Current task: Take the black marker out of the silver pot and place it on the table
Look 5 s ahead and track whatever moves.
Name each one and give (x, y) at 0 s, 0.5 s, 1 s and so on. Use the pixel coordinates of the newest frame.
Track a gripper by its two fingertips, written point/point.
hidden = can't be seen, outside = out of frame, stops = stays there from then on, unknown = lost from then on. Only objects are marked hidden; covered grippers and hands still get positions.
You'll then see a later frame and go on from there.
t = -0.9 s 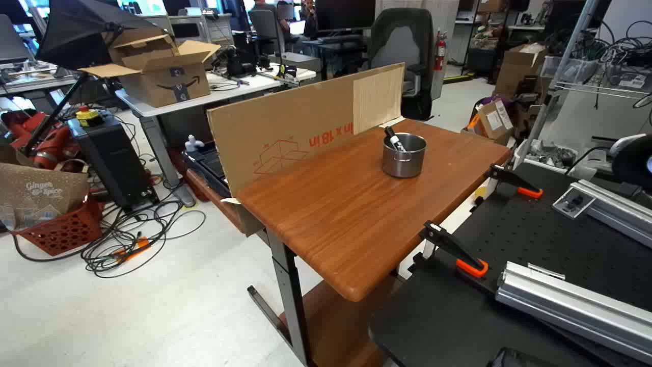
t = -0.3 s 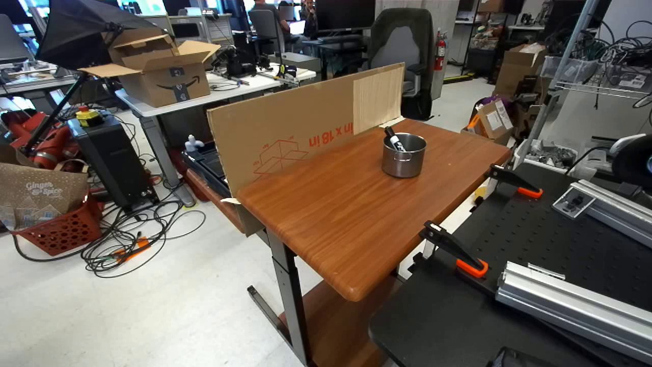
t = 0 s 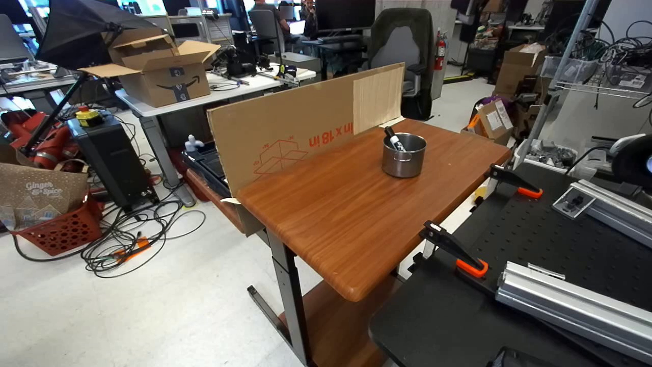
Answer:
black and white marker: (398, 148) (398, 148) (398, 148) (398, 148) (398, 148) (398, 148) (398, 148) (398, 148) (395, 148) (393, 120) (380, 107)
gripper: (511, 19)/(469, 39) (441, 56)/(407, 68) (411, 93)/(380, 98) (389, 101)/(358, 101) (411, 114)/(382, 113) (415, 124)/(387, 126) (405, 132)/(381, 135) (394, 136)/(386, 137) (391, 134)/(385, 135) (388, 103)/(381, 104) (375, 85)/(368, 86)

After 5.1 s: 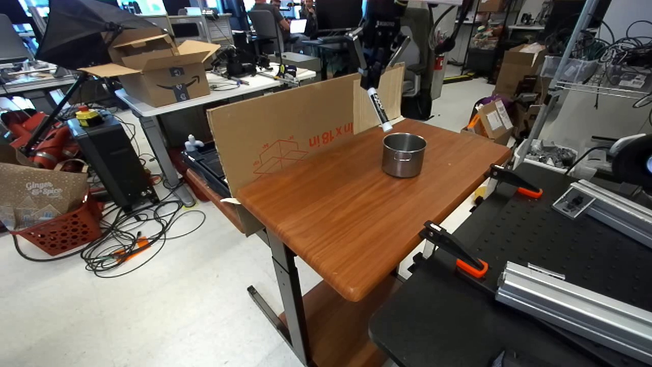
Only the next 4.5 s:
black and white marker: (378, 106) (356, 133) (334, 157) (328, 177) (332, 186) (331, 186) (324, 191) (322, 192) (324, 191) (327, 190)
gripper: (373, 87)/(366, 88) (351, 114)/(344, 115) (326, 140)/(319, 141) (319, 164)/(312, 166) (323, 178)/(317, 180) (332, 174)/(316, 181) (338, 165)/(308, 177) (326, 150)/(294, 160) stops

